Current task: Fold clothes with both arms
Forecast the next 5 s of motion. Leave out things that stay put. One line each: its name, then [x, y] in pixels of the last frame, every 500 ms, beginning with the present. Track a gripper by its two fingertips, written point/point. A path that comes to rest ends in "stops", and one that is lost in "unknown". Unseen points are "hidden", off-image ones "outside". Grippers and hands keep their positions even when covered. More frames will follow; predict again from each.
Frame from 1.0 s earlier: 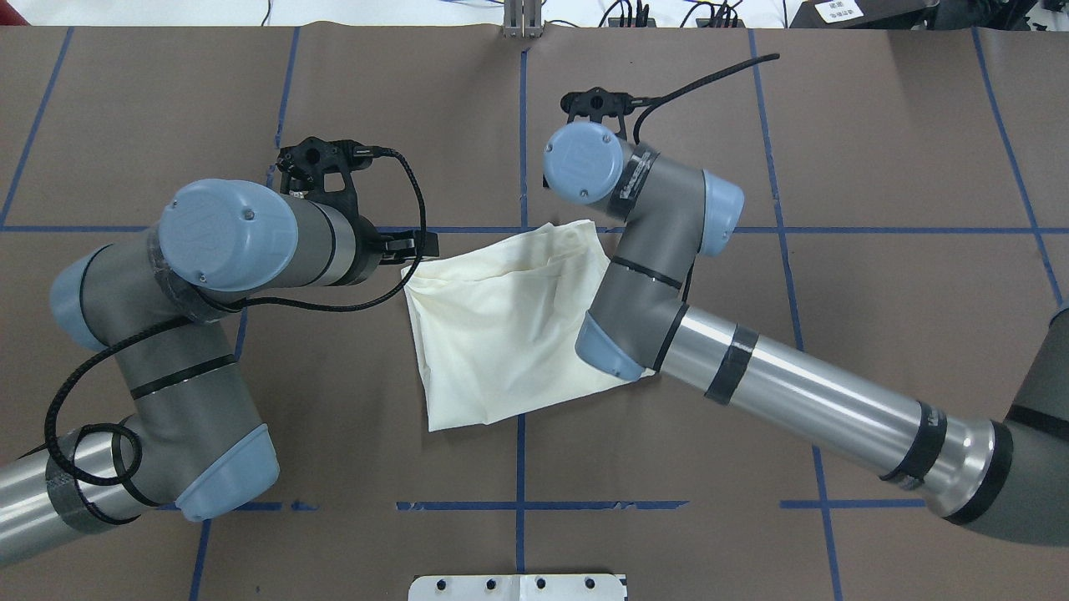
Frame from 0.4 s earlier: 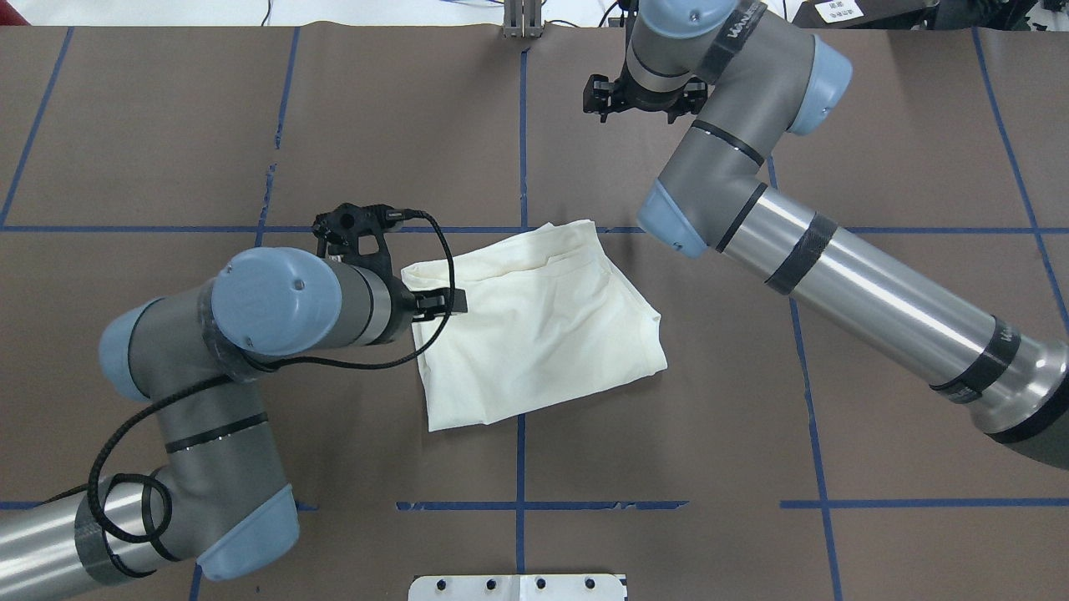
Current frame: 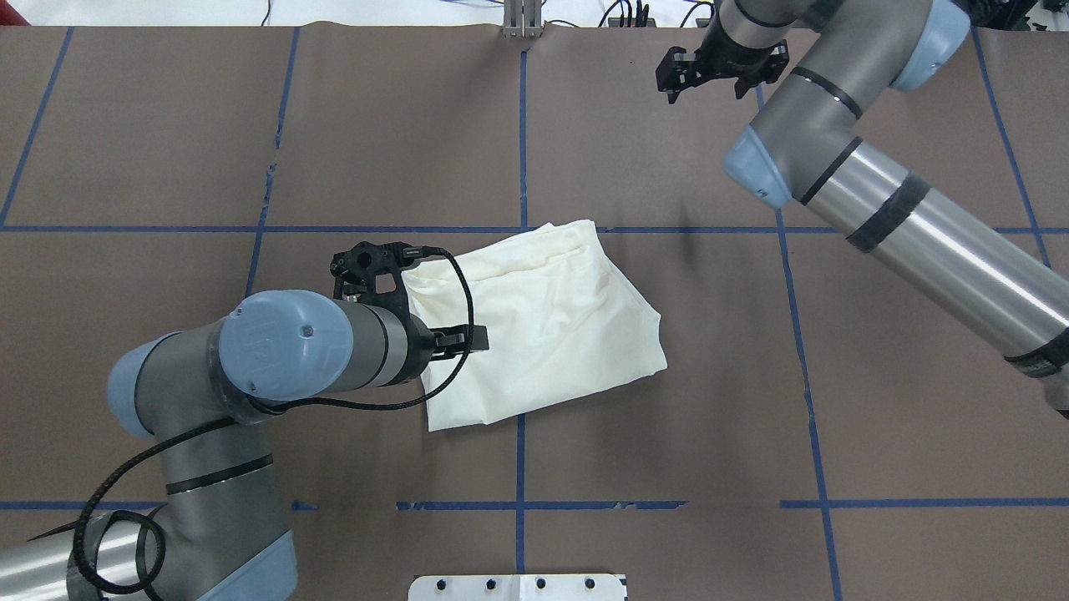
robot's left gripper: [406, 351]/[471, 342] [295, 272]/[366, 283] [73, 164]/[146, 196] outside outside outside outside outside outside outside outside
robot's right gripper: [678, 98]/[739, 93] [874, 97]/[932, 80] [1042, 136]/outside outside outside outside outside outside outside outside outside

